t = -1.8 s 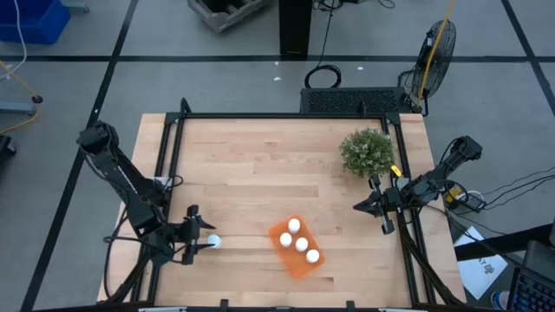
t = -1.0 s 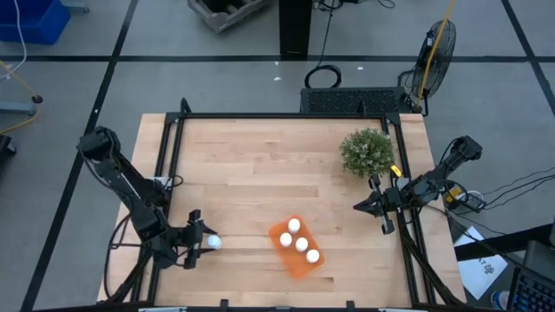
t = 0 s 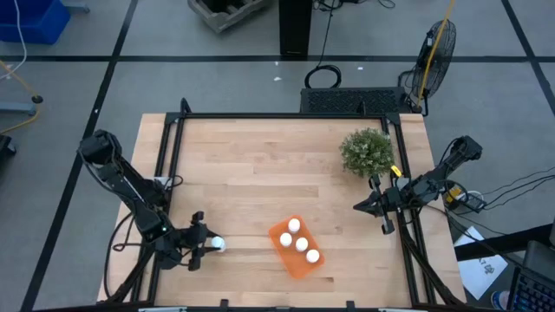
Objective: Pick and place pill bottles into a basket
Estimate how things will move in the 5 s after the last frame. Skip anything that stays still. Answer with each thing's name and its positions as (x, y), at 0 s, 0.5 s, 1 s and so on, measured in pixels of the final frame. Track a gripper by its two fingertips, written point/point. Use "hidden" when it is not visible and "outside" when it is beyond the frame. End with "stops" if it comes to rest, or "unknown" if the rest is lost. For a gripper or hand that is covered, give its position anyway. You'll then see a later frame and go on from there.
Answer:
white pill bottle: (219, 244) (238, 243) (267, 257) (289, 261) (294, 256) stops
robot's left gripper: (221, 240)/(221, 250) (240, 238)/(239, 248) (269, 250)/(265, 260) (294, 256)/(291, 266) (298, 251)/(296, 261) (300, 249)/(296, 265) (294, 252)/(291, 261) (272, 257)/(272, 257) (232, 235)/(230, 238) (220, 215)/(219, 218) (222, 205)/(220, 208)
robot's right gripper: (354, 208)/(354, 207) (354, 208)/(354, 207) (354, 208)/(354, 207) (354, 208)/(354, 207) (354, 208)/(354, 208) (354, 208)/(354, 208) (354, 208)/(354, 208) (354, 208)/(354, 208) (354, 208)/(354, 207) (358, 180)/(358, 179) (359, 184)/(359, 184)

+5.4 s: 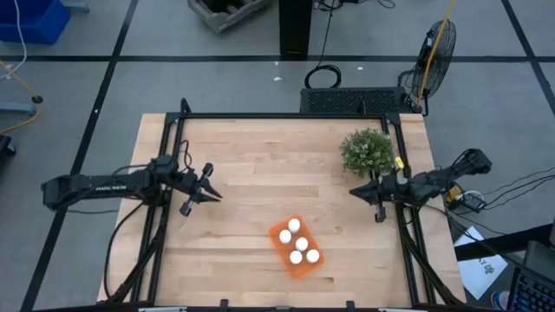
robot's left gripper: (221, 198)/(220, 201) (227, 186)/(226, 189) (224, 186)/(223, 189) (216, 183)/(216, 185) stops
robot's right gripper: (353, 190)/(353, 190) (355, 179)/(355, 178) (358, 179)/(358, 179) (355, 181)/(355, 181) (352, 188)/(352, 188) stops

